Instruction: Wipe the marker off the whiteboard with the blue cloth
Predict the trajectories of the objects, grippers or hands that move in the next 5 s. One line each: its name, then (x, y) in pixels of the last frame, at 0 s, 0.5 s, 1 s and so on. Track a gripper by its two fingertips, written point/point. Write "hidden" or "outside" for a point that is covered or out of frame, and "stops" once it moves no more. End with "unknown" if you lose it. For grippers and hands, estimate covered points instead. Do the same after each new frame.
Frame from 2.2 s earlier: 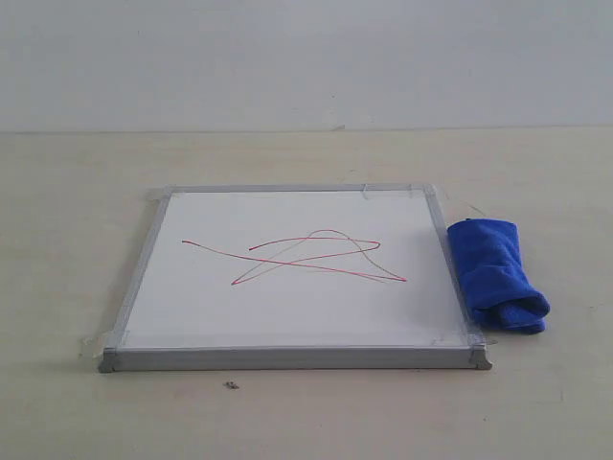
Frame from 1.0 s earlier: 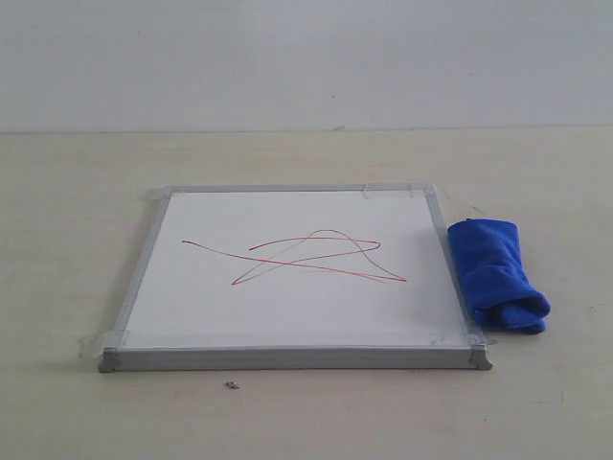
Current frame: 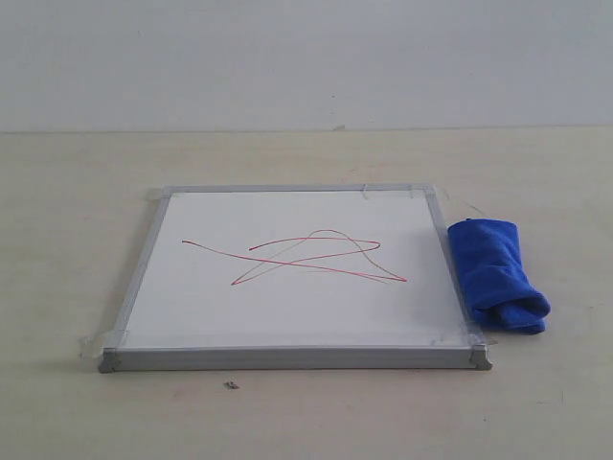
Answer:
blue cloth: (495, 275) (495, 275) (495, 275) (495, 275) (496, 275) (498, 277) (447, 251) (308, 208) (222, 235) (203, 240) (221, 232)
robot's right gripper: outside outside (553, 124)/(583, 121) (489, 221)/(544, 224) (467, 247)/(516, 251) (474, 270)/(498, 272) (467, 243)/(476, 243) (294, 189)/(302, 189) (177, 239)/(187, 237) (208, 231)/(217, 229) (160, 235)/(170, 233)

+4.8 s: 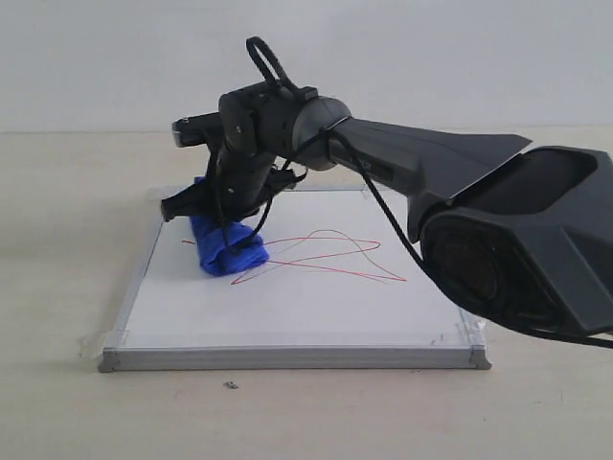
blue cloth: (224, 232) (216, 232) (210, 235) (192, 232) (227, 237) (180, 236) (203, 229) (259, 236) (293, 238) (312, 233) (331, 229)
robot's right gripper: (210, 225)/(219, 223) (209, 230)/(218, 227) (201, 232)/(209, 228) (179, 228)/(188, 226) (206, 234)/(214, 230) (154, 229)/(163, 225) (208, 224)/(216, 220) (204, 236)/(213, 233) (268, 241)/(275, 237) (191, 290)/(199, 285) (319, 224)/(327, 220)

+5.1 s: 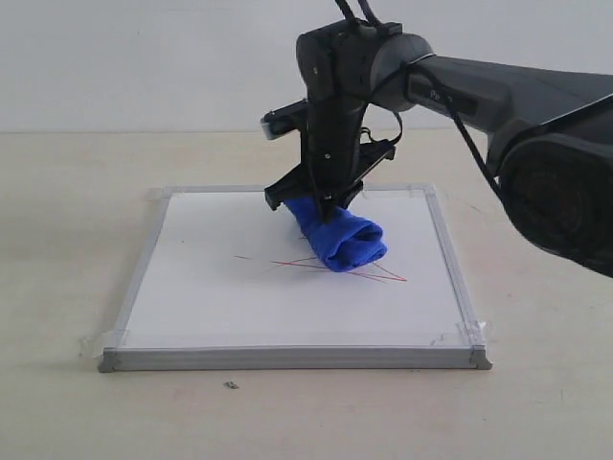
blue cloth: (335, 228) (286, 260) (278, 251) (252, 256) (310, 240) (291, 251) (385, 232) (282, 286) (346, 261) (411, 236) (331, 288)
robot's right gripper: (317, 221)/(324, 217) (236, 270)/(244, 266) (285, 241)/(294, 238) (232, 256)/(240, 252) (283, 244)/(290, 240) (277, 249)/(284, 244) (372, 232)/(380, 229) (254, 289)/(263, 286) (374, 239)/(382, 236) (383, 244)/(391, 241) (315, 289)/(321, 283)

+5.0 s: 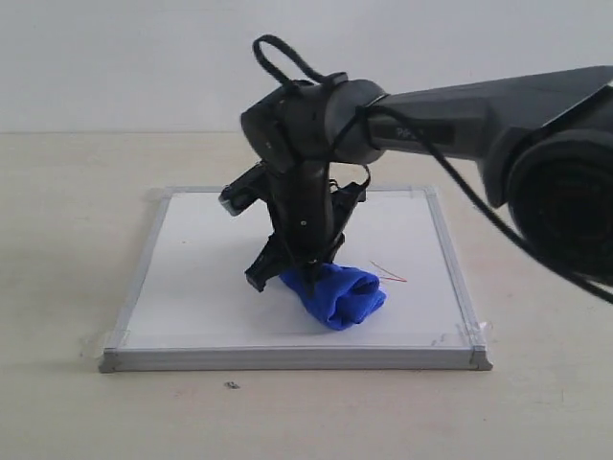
blue cloth: (331, 288) (448, 276) (385, 262) (374, 254) (220, 261) (193, 258) (207, 252) (221, 246) (333, 218) (494, 211) (510, 275)
robot's right gripper: (315, 289)/(321, 283) (433, 284)/(442, 282) (338, 264)/(345, 261) (364, 259)/(371, 257) (181, 267)/(190, 264) (151, 254)/(160, 252) (201, 227)/(209, 226) (177, 239)/(185, 236) (313, 207)/(320, 205) (471, 198)/(481, 195) (495, 261)/(505, 261)

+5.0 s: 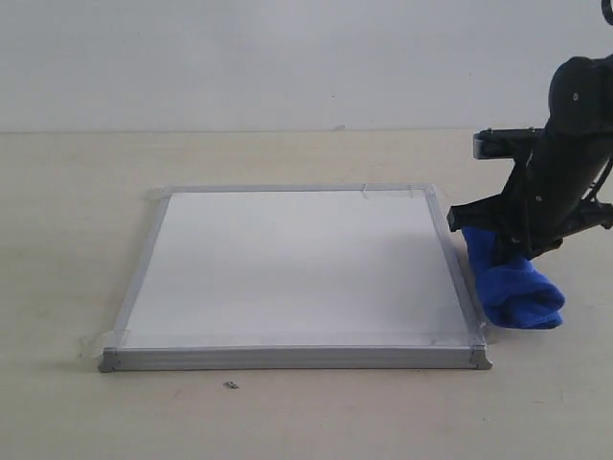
blue cloth: (510, 275) (501, 271) (496, 269) stops
robot's right gripper: (495, 261)/(505, 261) (481, 262)/(490, 262) (470, 256)/(497, 255) (475, 211)/(523, 209) (556, 232)/(557, 232) (603, 318)/(605, 318) outside outside outside outside outside

